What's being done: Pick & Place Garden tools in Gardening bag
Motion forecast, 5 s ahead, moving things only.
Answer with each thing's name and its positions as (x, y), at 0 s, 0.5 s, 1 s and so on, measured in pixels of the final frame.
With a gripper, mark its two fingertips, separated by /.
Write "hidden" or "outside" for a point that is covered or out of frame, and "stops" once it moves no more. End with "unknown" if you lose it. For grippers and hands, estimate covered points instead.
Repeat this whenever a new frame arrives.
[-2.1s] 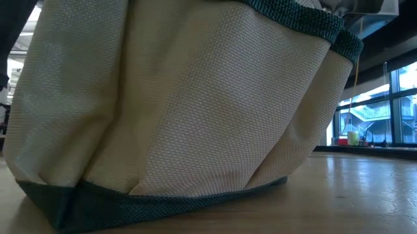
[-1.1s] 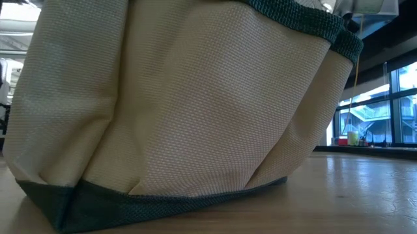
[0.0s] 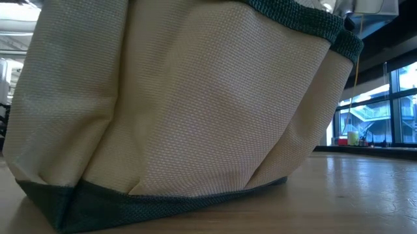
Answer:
beige and green canvas gardening bag: (181, 94) (181, 94) (214, 99) (223, 102) (231, 104) stops
steel trowels with wooden handles: (332, 23) (332, 23) (339, 30) (335, 36) (331, 40) (328, 40) stops
left gripper: outside (62, 107)/(72, 104) (101, 117)/(109, 114) (116, 125)/(124, 123) (117, 115)/(125, 113) (106, 90)/(114, 88) (111, 57)/(118, 53) (155, 34)/(162, 30) (187, 34)/(195, 30) (194, 38)/(202, 34) (194, 37)/(202, 34)

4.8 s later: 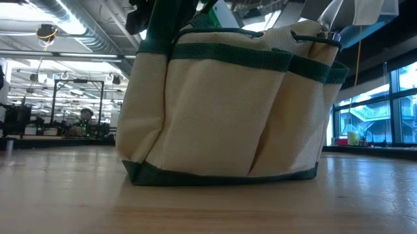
left gripper: (194, 38)/(202, 34) (194, 37)/(202, 33) (192, 27)/(200, 23) outside outside outside outside outside outside outside outside
right gripper: outside outside (244, 52)/(274, 52) (231, 91)/(264, 91) (228, 120)/(261, 120) (230, 132)/(256, 132) (238, 136)/(248, 136) (238, 133)/(248, 133) (244, 98)/(254, 98) (256, 59)/(266, 59) (264, 36)/(274, 36)

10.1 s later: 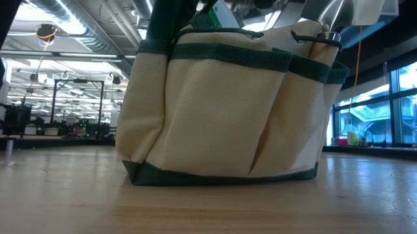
metal hand rake with wooden handle: hidden hidden hidden hidden (368, 4) (321, 18) (286, 32) (284, 39) (283, 45) (283, 48) (288, 45)
right gripper: outside outside outside outside outside (341, 24)/(351, 18) (308, 44)/(318, 37) (301, 52)/(311, 46) (294, 60)/(305, 55) (291, 65)/(302, 60) (296, 64)/(307, 58)

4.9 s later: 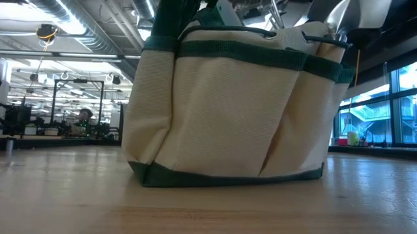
beige and green canvas gardening bag: (234, 105) (238, 104) (240, 103) (241, 103) (242, 103) stops
metal hand rake with wooden handle: (287, 45) (291, 44) (293, 44) (294, 45) (295, 48) (296, 52) (297, 55) (298, 58) (300, 61) (301, 63) (301, 64)
steel trowels with wooden handles: (333, 43) (339, 39) (343, 36) (345, 36) (346, 35) stops
right gripper: (295, 64)/(306, 58) (300, 64)/(311, 58) (303, 64)/(314, 58) (304, 65)/(315, 60) (305, 67)/(316, 62) (306, 69)/(317, 64) (308, 72)/(319, 66) (309, 74)/(321, 69) (313, 77)/(332, 71) (318, 74)/(340, 67) (320, 67)/(343, 61)

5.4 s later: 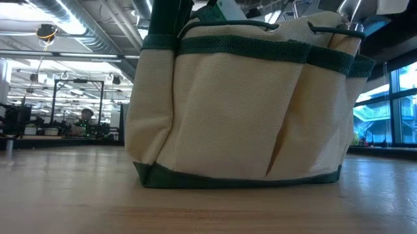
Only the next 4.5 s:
beige and green canvas gardening bag: (245, 103) (245, 103) (245, 103) (245, 103) (253, 105) (257, 106) stops
metal hand rake with wooden handle: (301, 65) (301, 65) (301, 65) (301, 65) (303, 71) (304, 74) stops
steel trowels with wooden handles: (349, 34) (349, 34) (349, 34) (349, 34) (340, 37) (335, 39) stops
green shears with card packaging: (224, 22) (224, 22) (224, 22) (225, 22) (231, 30) (235, 35) stops
left gripper: outside outside (128, 39)/(136, 34) (154, 72)/(162, 68) (167, 79)/(175, 75) (182, 69)/(190, 65) (194, 47)/(202, 44) (195, 47)/(204, 44) (197, 48)/(205, 44) (199, 50)/(208, 47)
right gripper: (323, 62)/(345, 55) (326, 67)/(345, 61) (329, 72)/(345, 65) (329, 72)/(345, 65) (325, 63)/(341, 57) (324, 51)/(340, 45) (328, 35)/(345, 30) (332, 29)/(349, 25) (331, 34)/(347, 29) (329, 46)/(345, 41)

